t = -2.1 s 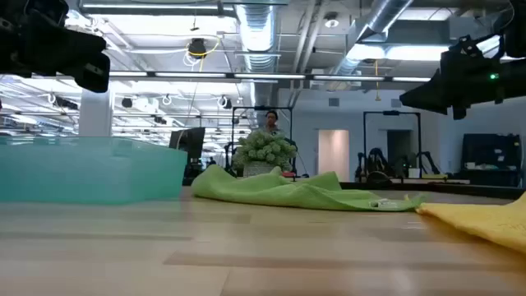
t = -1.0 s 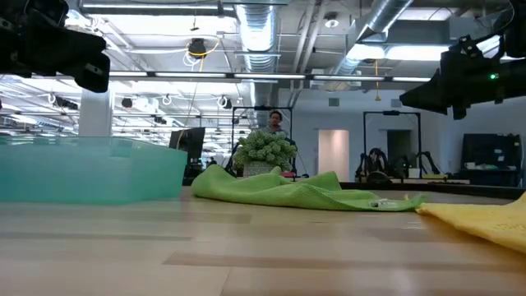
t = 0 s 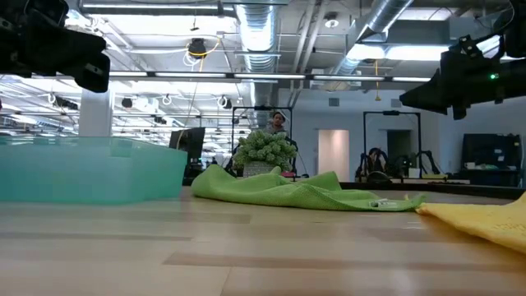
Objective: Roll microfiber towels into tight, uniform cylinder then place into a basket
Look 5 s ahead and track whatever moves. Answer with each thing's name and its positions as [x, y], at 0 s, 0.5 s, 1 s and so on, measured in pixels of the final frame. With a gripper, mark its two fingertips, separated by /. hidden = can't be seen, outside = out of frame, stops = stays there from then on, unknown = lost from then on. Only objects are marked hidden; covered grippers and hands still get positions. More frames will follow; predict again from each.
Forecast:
robot's right gripper: [392, 95]/[395, 99] [392, 95]/[395, 99] [392, 95]/[395, 99] [392, 95]/[395, 99] [392, 95]/[395, 99] [392, 95]/[395, 99] [392, 95]/[395, 99] [392, 95]/[395, 99] [392, 94]/[395, 99] [395, 45]/[395, 56] [390, 8]/[380, 26]

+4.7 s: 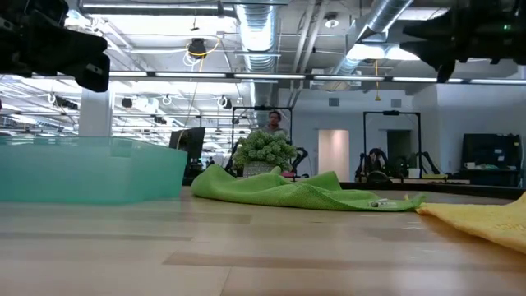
robot's left gripper: [104, 45]/[104, 45] [105, 45]/[105, 45] [105, 46]/[105, 45] [103, 45]/[103, 45] [99, 44]/[99, 44] [100, 44]/[100, 44] [106, 46]/[105, 46] [132, 38]/[124, 29] [148, 31]/[143, 20] [205, 77]/[205, 71] [237, 112]/[234, 110]
robot's right gripper: [395, 26]/[391, 42] [382, 11]/[371, 26] [370, 79]/[358, 88] [378, 148]/[362, 148] [388, 207]/[372, 197] [383, 210]/[377, 204] [370, 203]/[370, 203] [369, 203]/[369, 203] stops

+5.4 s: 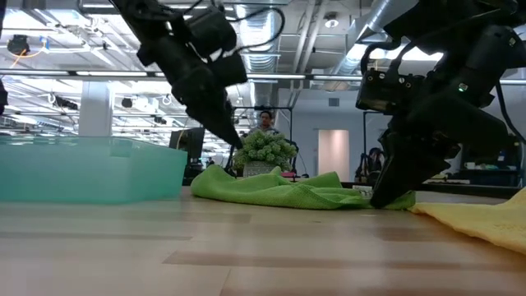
green microfiber towel: [290, 191] [290, 191] [290, 191] [293, 181] [295, 171] [311, 150] [329, 127] [331, 127] [330, 124] [329, 118] [304, 118]
robot's left gripper: [240, 145]/[237, 142] [235, 165]/[233, 163] [231, 183]/[228, 183] [228, 184]/[227, 184] [230, 138]/[230, 138] [222, 104]/[222, 104] [230, 81]/[229, 81] [174, 60]/[173, 60] [148, 38]/[148, 37] outside [247, 13]/[248, 14]
robot's right gripper: [368, 202]/[368, 201] [368, 202]/[367, 201] [367, 201]/[367, 201] [369, 201]/[369, 201] [374, 165]/[374, 165] [427, 125]/[426, 125] [480, 36]/[479, 36] [507, 67]/[506, 67] outside outside [406, 19]/[406, 19]

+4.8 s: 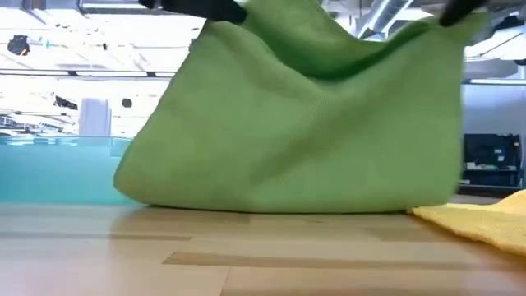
green microfiber towel: [311, 118] [294, 118] [324, 112] [332, 120] [342, 129] [352, 160] [315, 155] [307, 163] [299, 171] [299, 173] [302, 175]
robot's left gripper: [244, 16]/[244, 16] [256, 15]/[256, 15] [274, 30]/[274, 30] [272, 40]/[273, 40] [256, 78]/[256, 78] [247, 122]/[248, 122] [224, 118]/[224, 118] [218, 150]/[218, 150] [213, 152]/[213, 152] [219, 154]/[219, 154] [217, 157]/[219, 158]
robot's right gripper: [434, 25]/[434, 24] [384, 22]/[384, 22] [393, 19]/[393, 19] [394, 10]/[394, 10] [428, 62]/[428, 62] [451, 114]/[451, 114] [399, 113]/[399, 113] [374, 122]/[374, 122] [357, 132]/[357, 132] [359, 136]/[359, 136] [360, 137]/[360, 137]

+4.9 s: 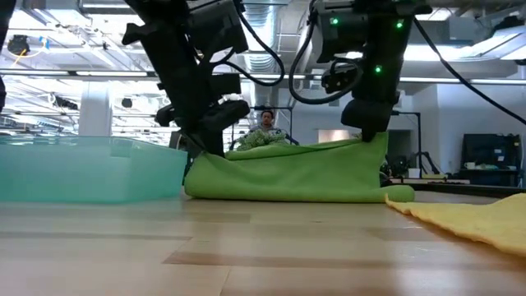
green microfiber towel: [300, 173] [312, 181] [310, 183] [302, 190] stops
robot's left gripper: [218, 157]/[219, 157] [213, 159]/[219, 162] [217, 165]/[222, 167] [242, 157]/[247, 157] [242, 158]/[246, 158] [208, 168]/[208, 170] [176, 138]/[175, 138] [243, 110]/[243, 110] [253, 159]/[253, 159] [252, 161]/[252, 161] [209, 129]/[209, 129]
robot's right gripper: [360, 137]/[360, 137] [352, 140]/[352, 140] [351, 143]/[354, 138] [369, 126]/[372, 118] [387, 140]/[386, 133] [417, 152]/[416, 145] [401, 137]/[402, 134] [367, 142]/[370, 138] [367, 170]/[368, 166] [376, 192]/[378, 189] [383, 197]/[385, 194]

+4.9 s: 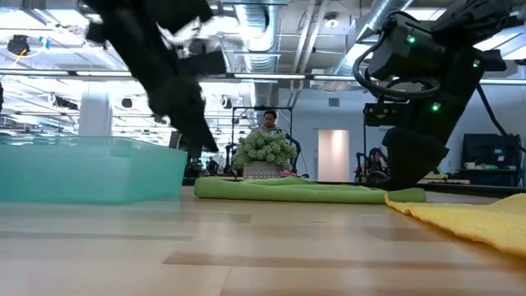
green microfiber towel: [307, 191] [306, 191] [304, 191] [302, 191] [301, 191] [296, 191] [289, 193] [281, 196] [274, 199] [271, 200] [215, 200]
teal plastic basket: [84, 169] [84, 169] [91, 170] [116, 171] [129, 171] stops
robot's left gripper: [217, 145]/[217, 145] [73, 125]/[73, 125] [50, 170]/[50, 170] [106, 178]/[106, 178] [124, 176]/[124, 176] [169, 137]/[169, 137] [212, 142]/[212, 142] [212, 155]/[212, 155] [208, 158]/[208, 158] [204, 197]/[204, 197] [120, 208]/[120, 208]
robot's right gripper: [383, 197]/[386, 194] [382, 197]/[385, 194] [379, 196]/[381, 193] [375, 195]/[378, 193] [375, 195]/[377, 192] [358, 184]/[363, 184] [353, 198]/[360, 200] [275, 196]/[282, 202] [267, 117]/[272, 124] [303, 121]/[306, 122] [302, 128]/[306, 127]

